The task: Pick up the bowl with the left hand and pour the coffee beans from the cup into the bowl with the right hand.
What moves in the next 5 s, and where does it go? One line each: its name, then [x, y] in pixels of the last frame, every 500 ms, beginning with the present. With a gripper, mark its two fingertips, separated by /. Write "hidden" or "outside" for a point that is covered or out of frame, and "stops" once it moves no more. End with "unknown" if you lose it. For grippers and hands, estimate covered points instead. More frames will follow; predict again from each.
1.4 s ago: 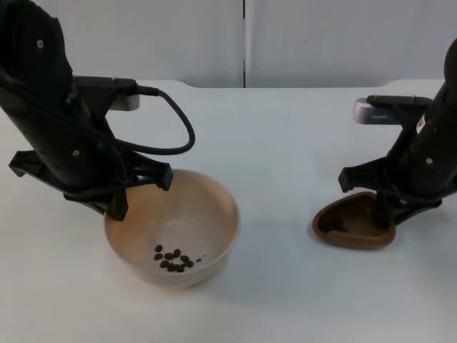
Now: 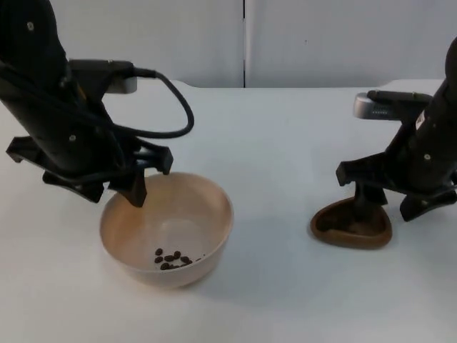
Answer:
robot's left gripper: [103, 196]/[138, 199] [92, 102]/[132, 103] outside outside outside outside outside outside outside outside outside
robot's right gripper: [362, 214]/[399, 215] [397, 58]/[439, 62] outside outside outside outside outside outside outside outside outside

